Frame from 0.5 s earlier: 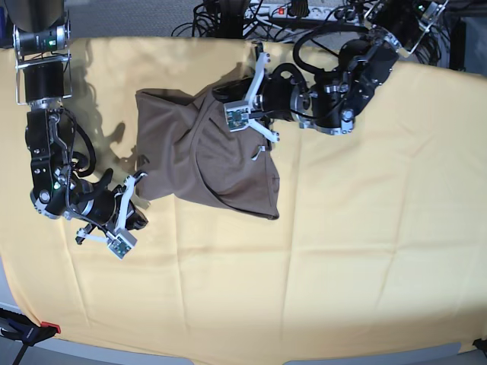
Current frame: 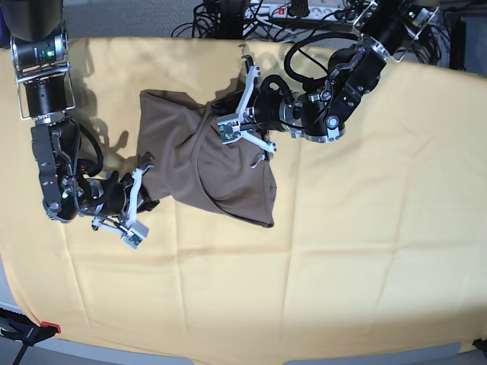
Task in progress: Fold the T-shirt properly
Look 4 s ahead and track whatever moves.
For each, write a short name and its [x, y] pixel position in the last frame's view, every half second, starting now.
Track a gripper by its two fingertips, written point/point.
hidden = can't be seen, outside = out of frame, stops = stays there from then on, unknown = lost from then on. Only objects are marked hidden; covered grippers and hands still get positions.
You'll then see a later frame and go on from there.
brown T-shirt: [208, 157] [209, 166] [210, 175] [210, 176] [211, 175] [214, 170] [215, 164] [214, 156] [214, 156]
robot's left gripper: [220, 114]/[220, 114] [267, 150]/[267, 149] [272, 212]/[272, 212] [287, 244]/[287, 243] [336, 254]/[335, 254] [383, 224]/[383, 224] [377, 216]/[376, 216] [375, 214]/[375, 214] [369, 184]/[369, 184]
robot's right gripper: [162, 207]/[161, 208] [164, 191]/[163, 192] [160, 157]/[159, 158] [135, 152]/[135, 153] [137, 200]/[136, 201] [159, 173]/[158, 174] [173, 128]/[173, 128] [172, 117]/[172, 118] [91, 150]/[90, 150]

